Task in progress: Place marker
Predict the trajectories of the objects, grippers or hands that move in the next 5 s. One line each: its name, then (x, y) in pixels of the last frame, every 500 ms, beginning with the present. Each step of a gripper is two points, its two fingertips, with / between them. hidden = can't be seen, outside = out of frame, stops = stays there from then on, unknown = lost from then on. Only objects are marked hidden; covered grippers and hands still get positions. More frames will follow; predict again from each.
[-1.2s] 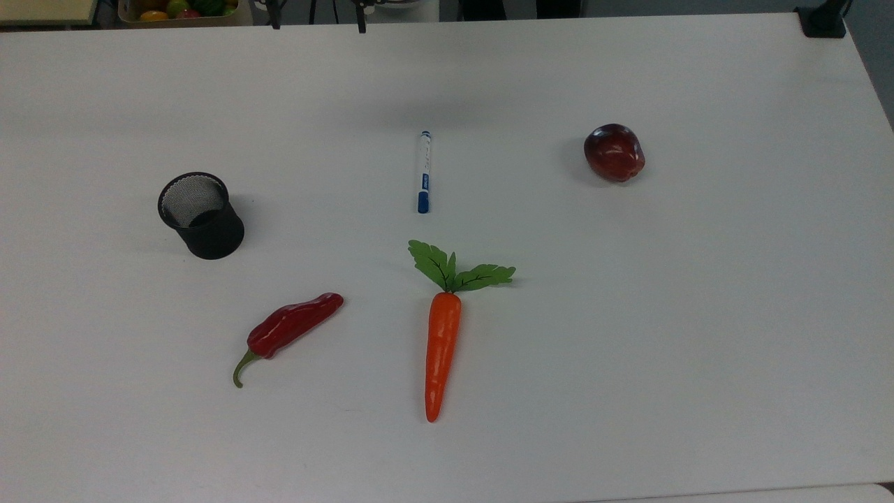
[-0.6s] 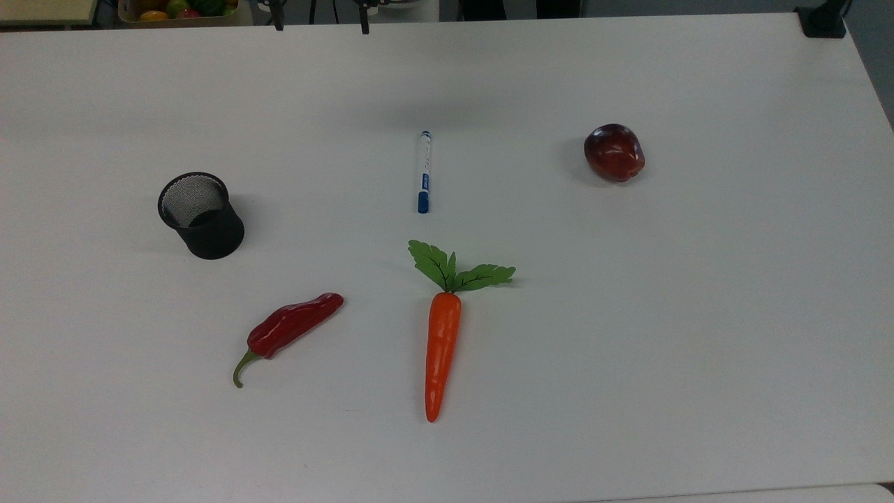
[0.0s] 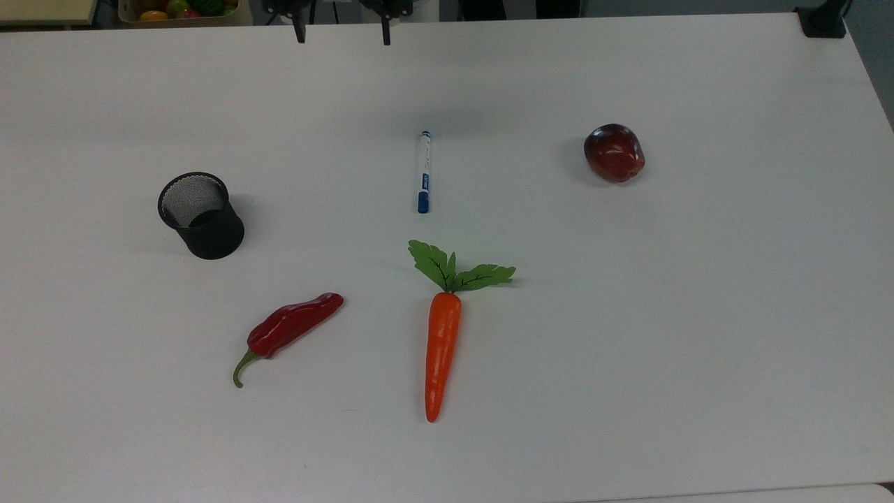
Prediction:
white marker with blue cap: (425, 172) (425, 172) (425, 172) (425, 172) (425, 172) (423, 171) (428, 155) (414, 118) (306, 104) (184, 133) (135, 182)
gripper: (308, 40)/(385, 41) (368, 84)/(439, 82) (402, 140)/(466, 140) (398, 170)/(457, 171) (401, 192)/(439, 193) (416, 194)/(426, 195) (422, 182)/(433, 183) (417, 134)/(428, 136) (296, 118)/(308, 120) (146, 145)/(158, 149) (96, 200)/(109, 204)

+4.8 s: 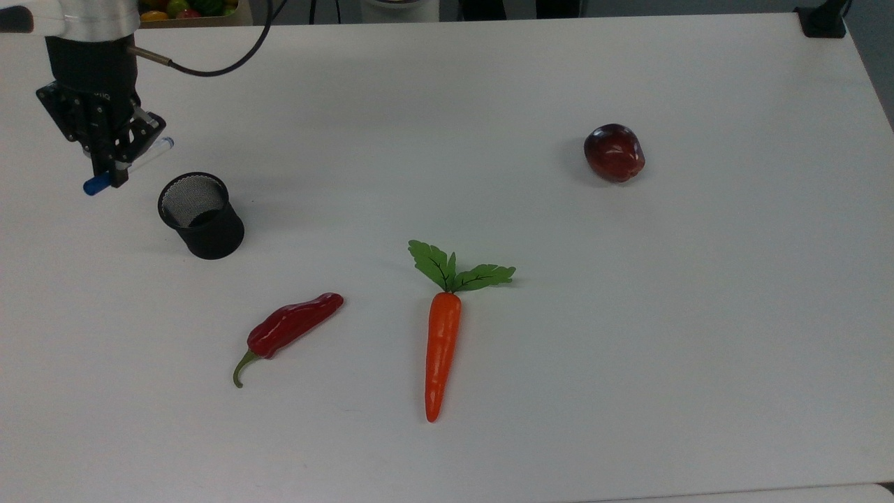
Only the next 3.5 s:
white marker with blue cap: (128, 166) (144, 205) (180, 218) (189, 217) (196, 219) stops
gripper: (105, 181)/(117, 185) (117, 220)/(129, 224) (162, 230)/(174, 234) (154, 226)/(181, 235) (140, 212)/(207, 233) (246, 204)/(319, 215) (319, 101)/(394, 105) (318, 26)/(395, 28)

